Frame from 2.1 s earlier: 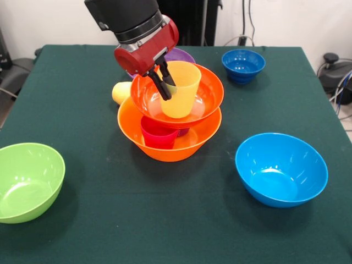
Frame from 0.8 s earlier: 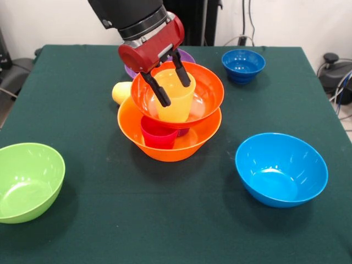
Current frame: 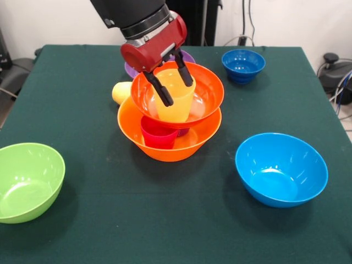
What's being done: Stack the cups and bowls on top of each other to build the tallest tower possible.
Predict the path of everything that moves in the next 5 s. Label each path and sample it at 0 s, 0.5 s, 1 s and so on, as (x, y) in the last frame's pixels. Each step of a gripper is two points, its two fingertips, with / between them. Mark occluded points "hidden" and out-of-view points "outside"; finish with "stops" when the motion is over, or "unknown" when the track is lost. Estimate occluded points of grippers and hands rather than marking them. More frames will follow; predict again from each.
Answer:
robot gripper: (169, 104)/(190, 85) (189, 95)/(206, 75) (221, 73)/(231, 54) (252, 69)/(252, 48) (269, 90)/(262, 67) (268, 110)/(261, 85) (215, 85)/(216, 59) (194, 62)/(197, 38) (211, 35)/(214, 14) outside outside

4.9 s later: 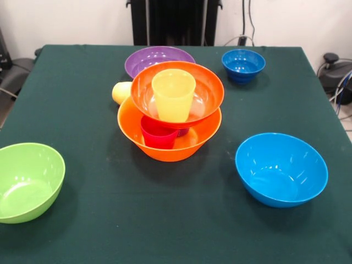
robot gripper: outside outside outside outside outside (154, 8)/(155, 0) (145, 18)/(147, 8) (140, 29)/(142, 18) (139, 34)/(141, 23) (157, 32)/(158, 21) (174, 35)/(174, 24)

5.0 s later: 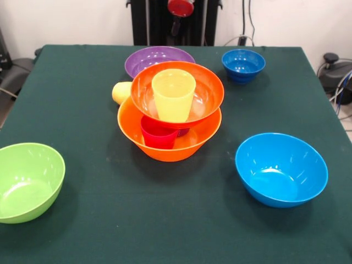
robot gripper: (174, 35)/(174, 24) (182, 40)/(181, 28) (193, 45)/(191, 33) (203, 50)/(201, 37) (213, 52)/(211, 40) (222, 54)/(220, 42) (224, 56)/(223, 44) (225, 61)/(223, 48) (230, 67)/(228, 54) (235, 70)/(233, 56) (237, 70)/(235, 57)

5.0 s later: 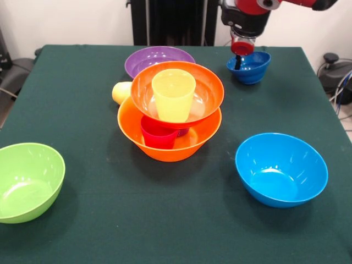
robot gripper: (237, 70)/(235, 57) (239, 69)/(237, 56) (244, 62)/(241, 49) (250, 65)/(247, 52) (256, 69)/(253, 55) (265, 71)/(261, 56) (271, 72)/(267, 58) (270, 75)/(266, 60) (263, 78)/(259, 63) (255, 82)/(252, 67) (252, 82)/(250, 68)

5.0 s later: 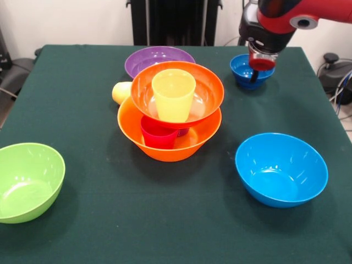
small dark blue bowl: (252, 71) (252, 71) (252, 71) (252, 71) (251, 73) (251, 74) (252, 74) (257, 75) (263, 70) (258, 56) (245, 45)
robot gripper: (252, 82)/(250, 68) (247, 95)/(245, 79) (245, 100)/(244, 82) (244, 103)/(243, 84) (246, 97)/(245, 87) (249, 93)/(249, 89) (251, 93)/(251, 90) (255, 93)/(254, 90) (260, 88)/(259, 85) (253, 75)/(253, 72) (239, 65)/(239, 61)

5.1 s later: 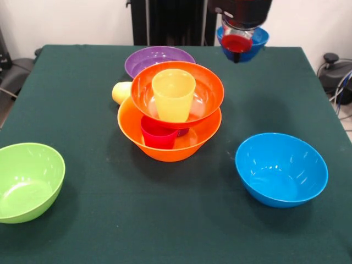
small dark blue bowl: (243, 43) (230, 36) (226, 31) (214, 25) (193, 21) (189, 21) (187, 25) (183, 32) (177, 35) (174, 31) (180, 29)
robot gripper: (236, 63)/(236, 59) (224, 57)/(224, 54) (219, 53)/(219, 50) (207, 48)/(207, 45) (184, 44)/(185, 41) (180, 45)/(180, 42) (179, 50)/(179, 47) (175, 58)/(175, 54) (168, 62)/(168, 59) (166, 59)/(167, 56) (173, 57)/(173, 54)

